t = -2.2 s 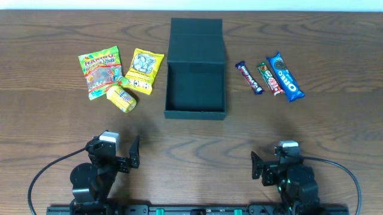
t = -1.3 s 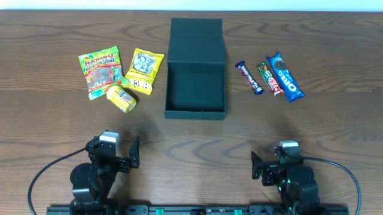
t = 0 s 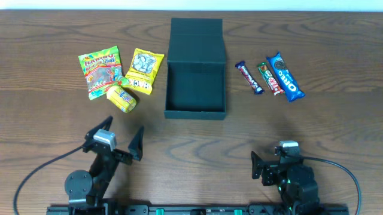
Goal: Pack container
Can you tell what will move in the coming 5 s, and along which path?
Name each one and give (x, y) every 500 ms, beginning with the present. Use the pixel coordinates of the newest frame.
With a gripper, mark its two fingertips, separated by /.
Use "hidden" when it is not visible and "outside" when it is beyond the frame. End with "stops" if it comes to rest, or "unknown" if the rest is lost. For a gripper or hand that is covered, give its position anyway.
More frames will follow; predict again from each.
green Haribo candy bag: (102, 72) (102, 72) (102, 72) (102, 72) (103, 72) (102, 71) (99, 64) (101, 47) (149, 33) (192, 62) (191, 80)
left gripper: (111, 116)/(142, 126) (102, 81)/(119, 96) (93, 45)/(95, 66) (98, 46)/(104, 64) (102, 54)/(107, 71) (104, 62)/(108, 76) (98, 63)/(99, 68) (100, 45)/(101, 51) (151, 34)/(151, 40) (197, 61)/(195, 67) (197, 70)/(195, 79)

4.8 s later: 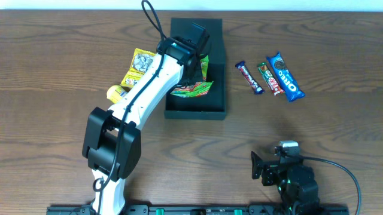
green Haribo candy bag: (191, 76) (190, 84) (189, 89) stops
yellow Hacks candy bag: (142, 71) (142, 71) (142, 71) (142, 71) (142, 71) (142, 69) (142, 68) (150, 64) (170, 56) (180, 55) (183, 59)
left gripper: (197, 73)/(196, 79) (196, 64)/(193, 78) (166, 46)/(165, 65) (149, 45)/(146, 64) (149, 56)/(144, 74) (147, 60)/(144, 73) (145, 61)/(144, 69) (152, 59)/(152, 64) (172, 53)/(172, 58) (182, 52)/(182, 58) (185, 55)/(185, 61)
right gripper: (252, 152)/(281, 147) (252, 152)/(281, 147) (252, 152)/(281, 147) (249, 144)/(277, 144) (254, 130)/(269, 132) (268, 109)/(275, 104) (283, 87)/(285, 72) (291, 76)/(290, 56) (286, 82)/(286, 63) (284, 83)/(287, 67) (284, 80)/(290, 69)

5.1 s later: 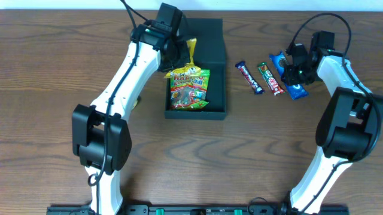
yellow Hacks candy bag: (184, 60) (189, 80) (193, 89) (193, 89) (192, 89) (193, 88) (193, 87) (194, 87) (194, 87) (189, 88) (183, 88)
blue Oreo pack: (288, 75) (298, 51) (283, 37) (232, 57) (212, 87) (213, 88) stops
left gripper: (186, 56)/(186, 62) (196, 69)/(195, 77) (190, 58)/(190, 76) (130, 11)/(141, 40) (124, 12)/(134, 41) (125, 12)/(134, 41) (125, 12)/(135, 41) (126, 13)/(135, 41) (126, 13)/(135, 41) (126, 13)/(135, 41) (126, 17)/(134, 46)
right gripper: (284, 80)/(291, 70) (293, 56)/(300, 46) (278, 42)/(286, 31) (227, 61)/(237, 53) (204, 87)/(221, 86) (205, 92)/(222, 92) (206, 98)/(222, 97) (206, 98)/(222, 96) (202, 90)/(215, 89) (191, 86)/(198, 87) (187, 81)/(193, 83)

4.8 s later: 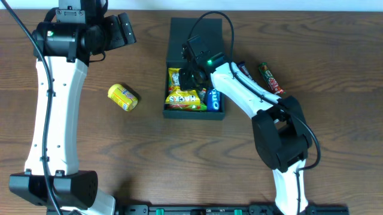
yellow Mentos bottle: (123, 97) (123, 97) (123, 97) (123, 97) (123, 98) (126, 91) (182, 56) (202, 81) (203, 91) stops
left gripper: (126, 13)/(135, 42) (127, 23)/(134, 51) (130, 60)/(121, 88) (133, 84)/(113, 112) (134, 87)/(115, 114) (134, 83)/(117, 103) (188, 48)/(184, 69) (215, 69)/(212, 87) (204, 52)/(201, 75) (123, 16)/(132, 42) (108, 20)/(120, 45)
right gripper: (181, 86)/(187, 88) (195, 74)/(201, 76) (227, 58)/(234, 43) (247, 50)/(253, 24) (247, 51)/(254, 25) (256, 50)/(263, 24) (284, 49)/(295, 25) (290, 50)/(302, 26) (295, 53)/(303, 32) (244, 59)/(247, 45) (197, 87)/(200, 84)

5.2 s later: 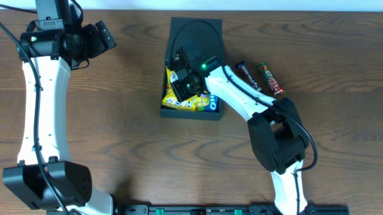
purple Dairy Milk bar: (250, 78) (250, 78) (250, 78) (250, 78) (250, 78) hidden (250, 78) (250, 78) (250, 78) (249, 79) (241, 77)
left gripper: (102, 21)/(115, 45) (112, 37)/(123, 58) (137, 73)/(142, 84) (156, 99)/(156, 103) (158, 99)/(157, 103) (159, 99)/(158, 103) (164, 96)/(164, 99) (155, 82)/(160, 86) (135, 63)/(150, 69) (127, 56)/(146, 62) (128, 57)/(143, 69)
right gripper: (178, 99)/(181, 100) (176, 100)/(179, 102) (176, 99)/(179, 101) (176, 98)/(179, 100) (174, 98)/(177, 100) (180, 87)/(184, 90) (227, 74)/(227, 63) (252, 75)/(252, 57) (248, 85)/(252, 67) (247, 85)/(253, 77) (239, 82)/(246, 77)

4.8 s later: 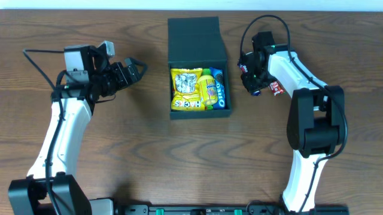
purple Dairy Milk bar: (249, 78) (230, 75) (221, 77) (221, 87) (221, 87) (214, 91) stops
left gripper: (129, 59)/(147, 66) (126, 55)/(137, 73) (125, 55)/(131, 77) (124, 59)/(129, 79) (138, 75)/(141, 81) (138, 76)/(140, 82) (149, 87)/(150, 92) (158, 96)/(157, 100) (156, 96)/(155, 100) (142, 79)/(142, 84) (141, 76)/(142, 81)
right gripper: (247, 84)/(253, 78) (228, 81)/(234, 76) (219, 78)/(224, 69) (223, 76)/(222, 56) (233, 103)/(232, 97) (223, 104)/(222, 99) (225, 88)/(224, 83) (227, 75)/(227, 68) (236, 72)/(236, 57) (275, 74)/(272, 55) (277, 90)/(274, 71)

